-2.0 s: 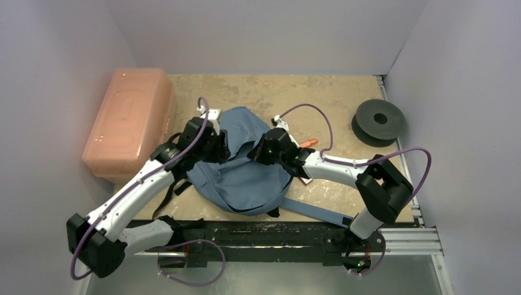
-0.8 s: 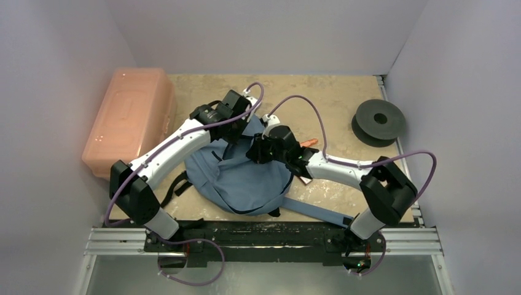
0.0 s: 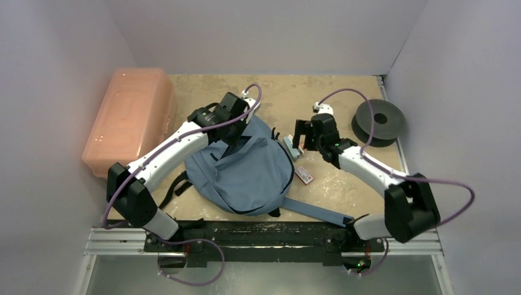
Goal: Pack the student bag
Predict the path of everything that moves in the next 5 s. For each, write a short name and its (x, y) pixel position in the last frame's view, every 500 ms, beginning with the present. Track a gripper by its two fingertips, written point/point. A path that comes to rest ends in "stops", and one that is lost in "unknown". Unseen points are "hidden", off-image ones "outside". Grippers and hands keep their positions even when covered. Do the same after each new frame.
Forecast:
light blue stapler: (292, 147) (292, 147) hidden (278, 132) (247, 157) (241, 154) hidden hidden hidden hidden hidden
robot's right gripper: (293, 140)/(314, 141) (286, 155)/(307, 150) (285, 151)/(292, 149) (291, 136)/(299, 135) (249, 164)/(253, 161) (241, 163)/(245, 164) (225, 141)/(229, 143) (220, 146)/(230, 145) (250, 150)/(266, 144) (307, 163)/(324, 171) (299, 168)/(314, 182)

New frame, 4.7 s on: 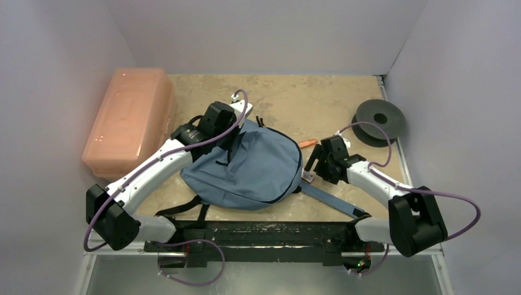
orange marker: (308, 143) (308, 143) (308, 143) (308, 143) (308, 143) (308, 143) (317, 140) (289, 137) (241, 143) (233, 150) (230, 153)
small red and white box: (306, 174) (304, 170) (306, 153) (304, 152) (304, 152) (304, 152) (304, 157) (304, 157) hidden hidden hidden
robot's right gripper: (305, 169)/(322, 177) (293, 168)/(304, 184) (305, 141)/(312, 158) (310, 134)/(322, 148) (307, 132)/(319, 145) (303, 140)/(312, 150) (318, 139)/(319, 140) (289, 116)/(291, 117) (237, 148)/(238, 148) (227, 141)/(228, 141) (243, 142)/(248, 143)

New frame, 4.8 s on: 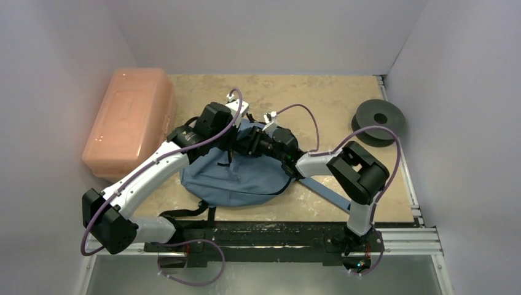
small red and white box: hidden (304, 157) (304, 157) (304, 157) (304, 157) (304, 157) hidden (251, 135) (237, 142) hidden hidden
robot's right gripper: (230, 145)/(234, 146) (283, 126)/(298, 135) (307, 141)/(316, 162) (302, 143)/(312, 161) (301, 151)/(308, 166) (305, 155)/(309, 163) (330, 128)/(336, 135) (253, 129)/(260, 128) (232, 144)/(238, 142) (223, 150)/(229, 149) (230, 151)/(242, 147)

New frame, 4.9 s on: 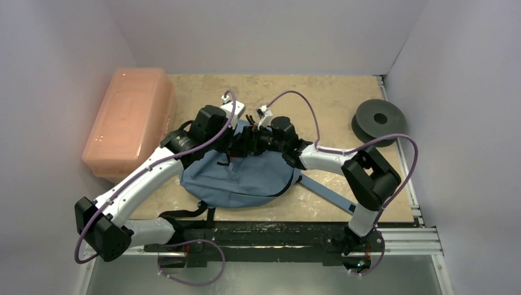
robot's left gripper: (231, 141)/(231, 141) (231, 141)/(231, 141) (231, 141)/(231, 141) (214, 138)/(233, 143) (172, 166)/(190, 161) (183, 172)/(199, 167) (224, 175)/(237, 176) (235, 177)/(235, 177) (229, 178)/(229, 178) (223, 179)/(234, 180) (223, 166)/(235, 169)
robot's right gripper: (228, 151)/(240, 147) (235, 155)/(241, 154) (221, 152)/(226, 151) (249, 160)/(262, 147) (215, 173)/(219, 151) (219, 160)/(219, 160) (217, 162)/(217, 162) (224, 158)/(224, 158) (234, 112)/(234, 112) (266, 104)/(287, 104) (274, 175)/(287, 181)

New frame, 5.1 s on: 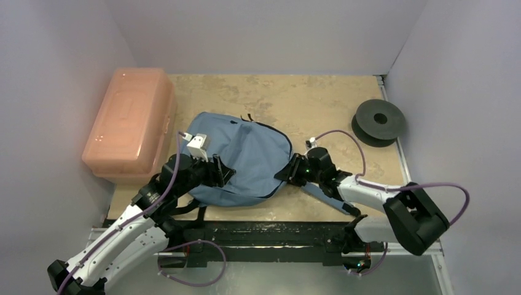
blue backpack: (236, 160) (233, 133) (261, 90) (257, 92) (253, 101) (246, 108) stops
robot's left gripper: (222, 167)/(234, 170) (208, 166)/(222, 169) (207, 168)/(221, 170) (210, 167)/(224, 169) (206, 164)/(221, 164) (201, 145)/(219, 142) (201, 121)/(220, 119) (202, 122)/(221, 120) (189, 124)/(208, 123) (108, 126)/(134, 123) (89, 128)/(120, 123)
robot's right gripper: (274, 177)/(278, 179) (266, 108)/(266, 108) (258, 51)/(258, 51) (254, 49)/(254, 49) (231, 96)/(233, 94) (236, 92)/(241, 86) (228, 99)/(243, 85) (234, 91)/(253, 76) (267, 71)/(293, 60) (374, 92)/(404, 99) (397, 97)/(426, 106)

